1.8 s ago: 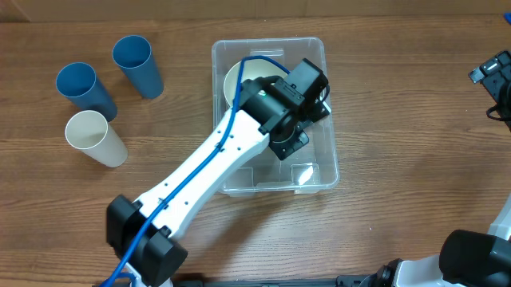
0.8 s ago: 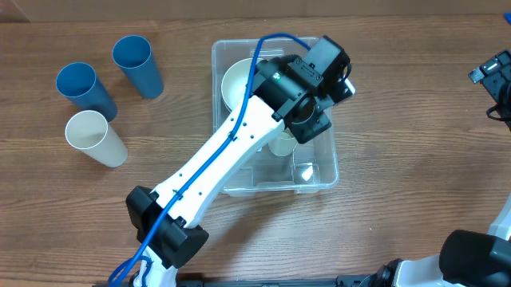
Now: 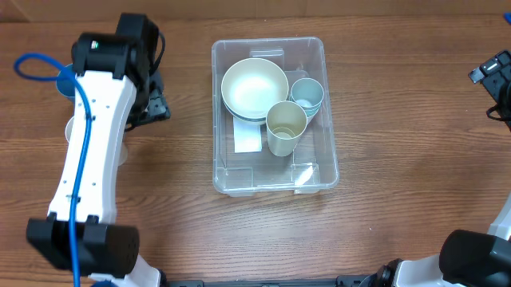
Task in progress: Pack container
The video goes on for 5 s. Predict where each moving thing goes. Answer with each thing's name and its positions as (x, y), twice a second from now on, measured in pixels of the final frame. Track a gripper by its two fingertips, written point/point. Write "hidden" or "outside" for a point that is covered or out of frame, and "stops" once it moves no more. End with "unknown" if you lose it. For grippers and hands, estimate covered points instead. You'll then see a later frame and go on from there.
cream cup: (96, 139) (96, 139) (96, 139) hidden (249, 49) hidden hidden (283, 124) stops
dark blue cup: (138, 66) (138, 66) (138, 66) hidden (138, 66) (138, 66) (138, 66) (138, 66) (143, 61) (155, 49) (207, 81)
robot's left gripper: (117, 130)/(152, 119) (97, 139)/(128, 122) (121, 133)/(121, 133) (189, 82)/(189, 82) (272, 86)/(272, 86) (288, 121)/(288, 121) (284, 108)/(311, 132) (129, 43)/(172, 42) (146, 55)/(175, 53) (162, 63)/(162, 63) (258, 96)/(258, 96)

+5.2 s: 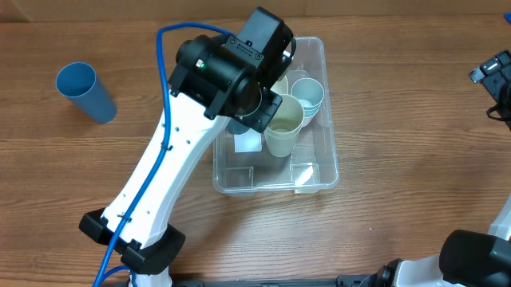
cream cup: (283, 130) (277, 136) (285, 152) (291, 165) (287, 162) stops
cream cup: (283, 124) (278, 130) (290, 153) (299, 171) (296, 167) stops
dark blue cup: (238, 104) hidden hidden (240, 127) hidden (239, 121) (242, 136) (239, 140) stops
robot's left gripper: (253, 109)/(254, 109) (257, 113)/(257, 113) (259, 122)/(259, 122) (253, 137)/(253, 137) (260, 120)/(260, 120) (251, 131)/(251, 131) (255, 142)/(255, 142) (246, 117)/(265, 124) (97, 62)/(139, 54) (108, 74)/(145, 69) (96, 74)/(133, 70)

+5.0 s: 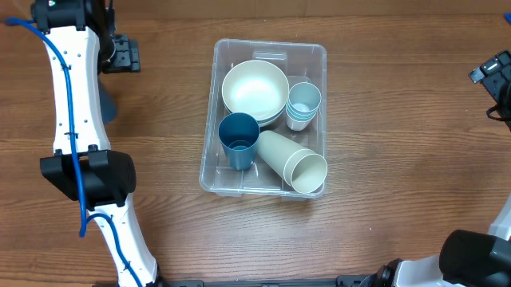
dark blue cup: (85, 92) (85, 92) (88, 92) (96, 93) (121, 96) (187, 102) (239, 112) (236, 135) stops
robot's left gripper: (96, 74)/(133, 70) (68, 81)/(108, 70) (90, 82)/(116, 75) (109, 82)/(110, 82) (121, 66)/(121, 66) (247, 79)/(247, 79) (247, 104)/(247, 104) (221, 98)/(243, 108) (291, 137)/(305, 151) (304, 158)/(315, 172) (283, 152)/(294, 165)

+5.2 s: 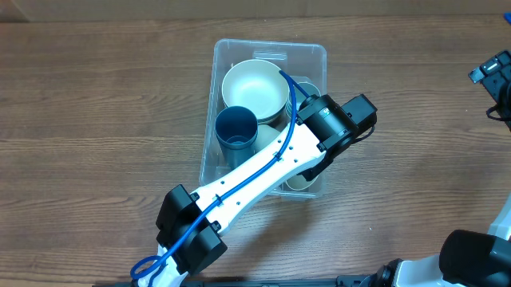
cream cup: (282, 155) (286, 156) (290, 156) stops
cream cup: (290, 161) (291, 158) (293, 154) stops
robot's left gripper: (287, 154)/(292, 160) (288, 146)/(288, 146) (290, 130)/(295, 134) (287, 116)/(308, 129) (104, 51)/(170, 46) (29, 105)/(104, 91) (128, 157)/(171, 156) (132, 170)/(173, 168) stops
robot's right gripper: (481, 80)/outside (481, 80)/outside (481, 80)/outside (481, 80)/outside (481, 80)/outside (481, 80)/outside (481, 80)/outside (481, 80)/outside (451, 75)/(486, 109) outside (390, 129)/(432, 131)

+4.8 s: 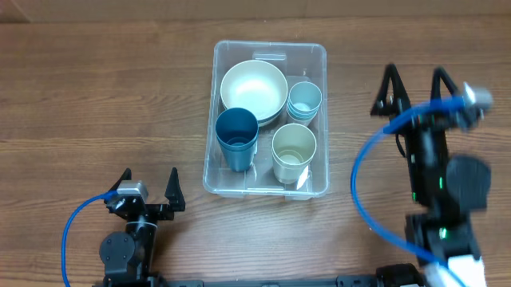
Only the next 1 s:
robot's right gripper: (391, 70)/(436, 74) (367, 150)/(405, 149) (359, 163)/(395, 163)

